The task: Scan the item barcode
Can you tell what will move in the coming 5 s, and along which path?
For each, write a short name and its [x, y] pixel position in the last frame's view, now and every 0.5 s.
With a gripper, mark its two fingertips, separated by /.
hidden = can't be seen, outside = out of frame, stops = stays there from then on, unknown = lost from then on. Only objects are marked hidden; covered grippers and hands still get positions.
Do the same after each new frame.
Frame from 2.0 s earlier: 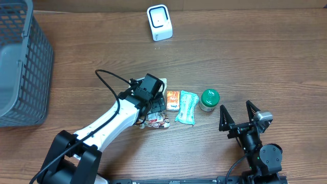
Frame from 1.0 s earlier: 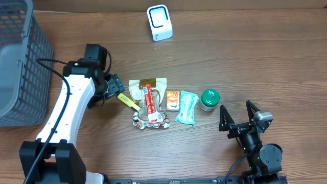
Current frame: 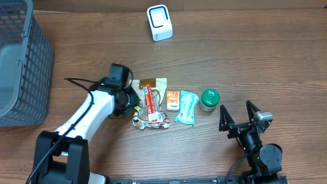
yellow highlighter: [129, 102] hidden hidden [124, 100] [121, 101] stops
robot's left gripper: [131, 107]/[136, 103] [134, 108]/[136, 106] [136, 110]/[136, 110] [127, 103]/[127, 103] [124, 101]/[126, 100] [115, 106]/[129, 102] [96, 104]/[116, 97] [80, 106]/[103, 96] stops

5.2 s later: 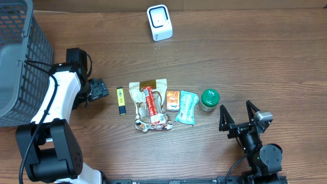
robot's right gripper: [221, 108]/[246, 103] [221, 108]/[246, 103] [221, 108]/[246, 103] [220, 109]/[244, 103] [228, 111]/[255, 105] [234, 85]/[266, 85] [198, 86]/[209, 86] [155, 117]/[165, 114] [148, 118]/[158, 114] [150, 117]/[159, 114] [155, 118]/[157, 118]

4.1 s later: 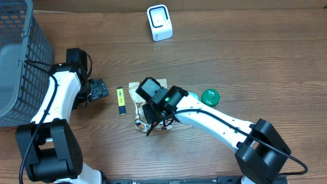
red stick packet: hidden hidden hidden hidden hidden [154, 134] [154, 138] [153, 116] [150, 93] [146, 94] [147, 106]
robot's right gripper: [148, 117]/[159, 113] [150, 117]/[159, 114] [156, 118]/[156, 118] [159, 119]/[160, 118] [163, 117]/[163, 117] [173, 135]/[173, 135] [175, 147]/[175, 147] [170, 127]/[170, 127] [171, 99]/[171, 99] [159, 113]/[159, 113] [159, 119]/[160, 117]

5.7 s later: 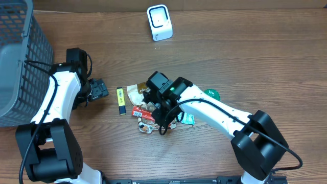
red stick packet: [150, 116] [150, 116] [150, 116] [150, 116] [151, 115] [154, 115] [157, 115] [150, 48] hidden hidden [163, 10]
robot's right gripper: [158, 124]/[165, 116] [163, 119]/[170, 111] [163, 121]/[168, 115] [163, 123]/[167, 118] [162, 123]/[167, 117] [164, 124]/[167, 120] [167, 124]/[167, 124] [160, 76]/[160, 76] [174, 9]/[174, 9] [176, 11]/[176, 11] [181, 20]/[181, 20]

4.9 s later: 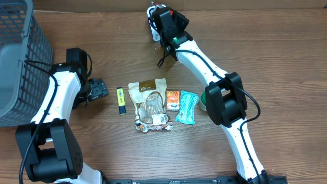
red stick packet: [163, 9] [164, 13] [165, 18] hidden hidden [254, 69] [254, 78] stops
robot's right gripper: [181, 19]/[181, 19] [181, 21]/[181, 21] [184, 26]/[184, 26] [187, 27]/[187, 27] [225, 34]/[225, 34] [254, 75]/[254, 75] [247, 87]/[259, 87] [236, 68]/[258, 74] [223, 73]/[237, 79] [211, 83]/[228, 87] [210, 81]/[231, 84]

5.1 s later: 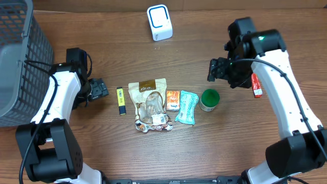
green-lidded jar: [209, 100] [209, 100] [209, 100] [212, 101] [216, 102] [219, 101] stops
robot's right gripper: [208, 81]/[231, 85] [201, 93]/[224, 95] [196, 94]/[220, 94] [201, 100]/[217, 100] [209, 99]/[226, 102] [210, 97]/[234, 102] [209, 98]/[232, 104] [210, 101]/[229, 106] stops

